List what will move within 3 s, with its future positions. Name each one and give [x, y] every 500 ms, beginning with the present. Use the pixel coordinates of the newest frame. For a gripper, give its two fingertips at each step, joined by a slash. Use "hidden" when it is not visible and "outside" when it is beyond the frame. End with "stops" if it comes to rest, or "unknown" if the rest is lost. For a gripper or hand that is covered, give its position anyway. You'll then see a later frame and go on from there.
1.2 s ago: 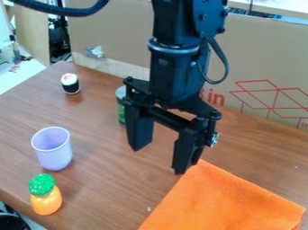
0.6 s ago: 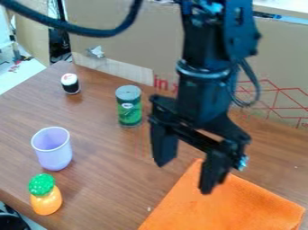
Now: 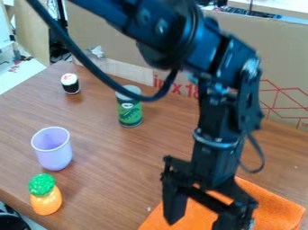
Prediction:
orange cloth: [216, 220] [216, 220] [223, 210] [240, 183] [247, 158] [245, 158] [244, 158]
black robot gripper: [175, 221]/[216, 228] [180, 227]/[221, 228] [190, 222]/[228, 228] [205, 196]/[240, 217] [214, 166]/[246, 181] [205, 140]/[237, 155] [171, 117]/[204, 133]

